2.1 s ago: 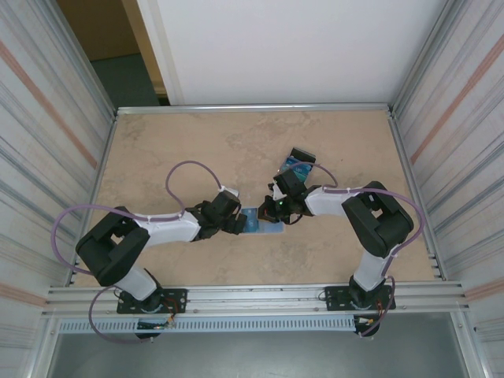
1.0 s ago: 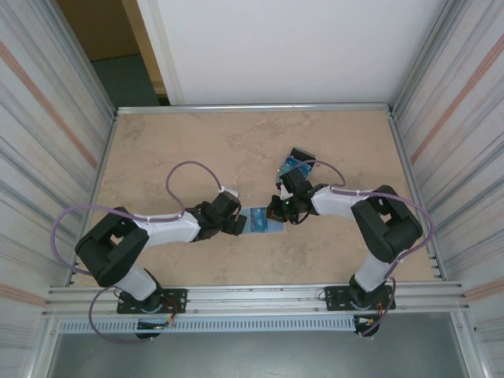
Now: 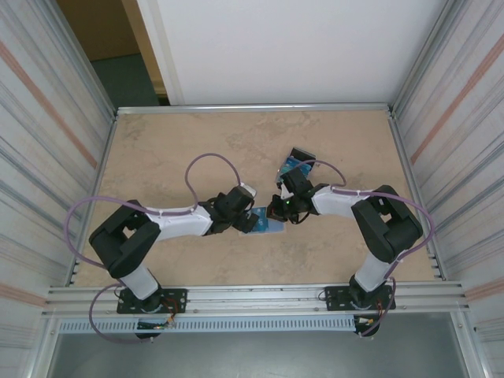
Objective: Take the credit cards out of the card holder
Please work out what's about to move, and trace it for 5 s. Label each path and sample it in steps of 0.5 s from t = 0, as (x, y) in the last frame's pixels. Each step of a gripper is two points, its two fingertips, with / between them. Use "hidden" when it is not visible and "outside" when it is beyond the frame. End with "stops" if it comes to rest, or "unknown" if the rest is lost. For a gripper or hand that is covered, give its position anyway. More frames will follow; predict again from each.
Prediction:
blue credit card: (258, 220) (258, 218) (259, 217) (261, 217) (265, 217) (271, 213) (279, 197) (287, 179) (295, 161) (296, 156) (296, 160)
robot's left gripper: (230, 200)/(253, 215) (231, 200)/(254, 215) (231, 201)/(254, 215) (232, 200)/(254, 214) (230, 200)/(253, 214) (228, 199)/(251, 212) (222, 194)/(246, 207) (221, 193)/(246, 205) (224, 196)/(249, 207) stops
robot's right gripper: (267, 215)/(268, 215) (267, 212)/(268, 212) (263, 210)/(264, 211) (261, 213)/(261, 213) (267, 213)/(267, 214) (273, 210)/(273, 210) (279, 195)/(279, 195) (289, 171)/(289, 171) (297, 160)/(298, 160) (298, 152)/(298, 152) (296, 157)/(296, 157)

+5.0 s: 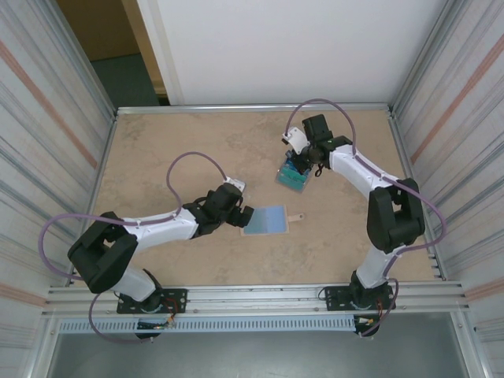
robot's left gripper: (224, 196)/(249, 207) (221, 196)/(246, 207) (220, 195)/(246, 205) (216, 192)/(242, 201) (191, 193)/(219, 193) (181, 199)/(207, 193) (181, 198)/(206, 192) (181, 199)/(206, 192) (182, 199)/(207, 193) (183, 200)/(208, 194) (196, 193)/(222, 192)
robot's right gripper: (296, 157)/(296, 157) (298, 160)/(298, 160) (297, 164)/(300, 161) (298, 158)/(303, 155) (275, 177)/(286, 173) (252, 209)/(264, 205) (243, 226)/(258, 221) (243, 228)/(258, 222) (244, 226)/(257, 222) (253, 222)/(259, 221) (252, 224)/(256, 222)

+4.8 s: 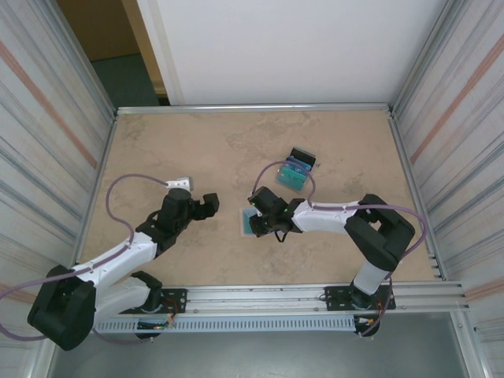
robot's left gripper: (188, 198)/(214, 194) (201, 188)/(228, 191) (208, 187)/(235, 192) (199, 188)/(226, 189) (197, 189)/(224, 189) (197, 189)/(224, 189) (209, 187)/(236, 192) (220, 187)/(247, 197) (227, 199)/(251, 211) (226, 203)/(250, 214) (225, 204)/(250, 214)
robot's right gripper: (253, 224)/(256, 223) (252, 218)/(258, 216) (265, 218)/(268, 217) (246, 221)/(254, 218) (242, 226)/(255, 221) (245, 223)/(255, 220) (260, 221)/(265, 220) (268, 217)/(275, 216) (279, 217)/(287, 216) (285, 209)/(292, 210) (268, 213)/(271, 214)

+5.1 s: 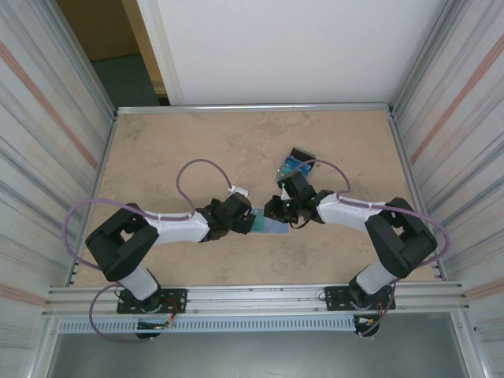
teal credit card: (256, 220) (256, 220) (256, 220) (257, 220) (259, 219) (260, 219) (262, 218) (264, 218) (264, 217) (264, 217) (268, 211)
robot's left gripper: (225, 205)/(250, 215) (224, 207)/(249, 215) (224, 209)/(250, 216) (225, 209)/(250, 216) (224, 210)/(250, 216) (224, 210)/(250, 217) (224, 208)/(249, 216) (227, 202)/(252, 212) (233, 201)/(258, 213) (236, 204)/(260, 216) (236, 204)/(260, 217)
robot's right gripper: (265, 212)/(268, 213) (263, 214)/(265, 215) (263, 217)/(265, 218) (263, 215)/(265, 216) (263, 215)/(263, 215) (267, 214)/(267, 214) (272, 213)/(272, 213) (273, 214)/(273, 214) (277, 213)/(277, 213) (272, 212)/(274, 212) (270, 214)/(270, 214)

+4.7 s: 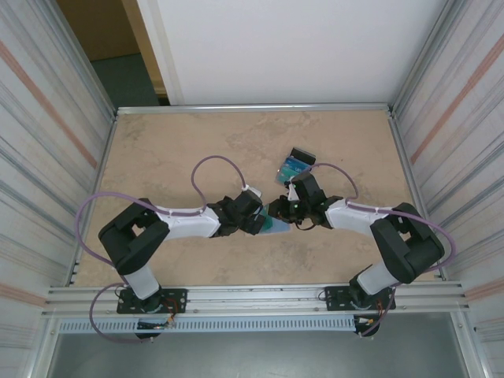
teal credit card: (264, 217) (271, 207) (279, 197) (290, 184) (297, 177) (296, 170) (295, 167) (295, 167) (293, 169) stops
robot's left gripper: (236, 204)/(260, 217) (233, 204)/(257, 216) (226, 204)/(251, 215) (227, 205)/(252, 216) (223, 204)/(248, 214) (220, 201)/(245, 210) (218, 198)/(244, 206) (208, 193)/(235, 198) (204, 191)/(231, 194) stops
robot's right gripper: (268, 211)/(271, 212) (272, 212)/(272, 212) (282, 190)/(282, 190) (293, 181)/(293, 181) (301, 174)/(301, 174) (298, 164)/(299, 164) (294, 161)/(295, 161) (298, 164)/(298, 164) (296, 165)/(296, 165) (294, 168)/(295, 168) (293, 169)/(293, 169)

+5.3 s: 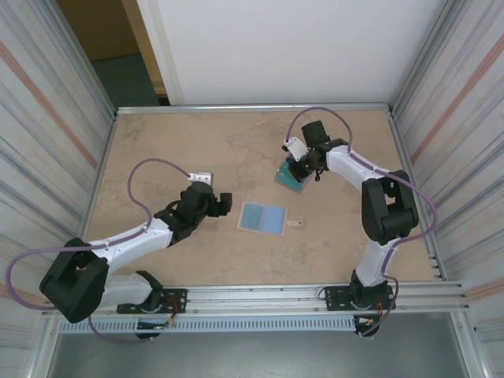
robot's left gripper: (200, 191)/(227, 193) (200, 192)/(227, 193) (199, 189)/(226, 190) (184, 189)/(211, 185) (170, 195)/(195, 185) (169, 196)/(194, 186) (169, 196)/(194, 187) (171, 197)/(196, 187) (170, 195)/(195, 186) (171, 195)/(197, 187) (178, 193)/(203, 186)
robot's right gripper: (293, 169)/(293, 169) (293, 171)/(295, 169) (293, 169)/(298, 165) (268, 181)/(277, 177) (247, 212)/(261, 208) (240, 218)/(256, 213) (240, 220)/(257, 216) (244, 220)/(257, 216) (253, 218)/(262, 215) (256, 215)/(265, 212) (267, 216)/(277, 215)

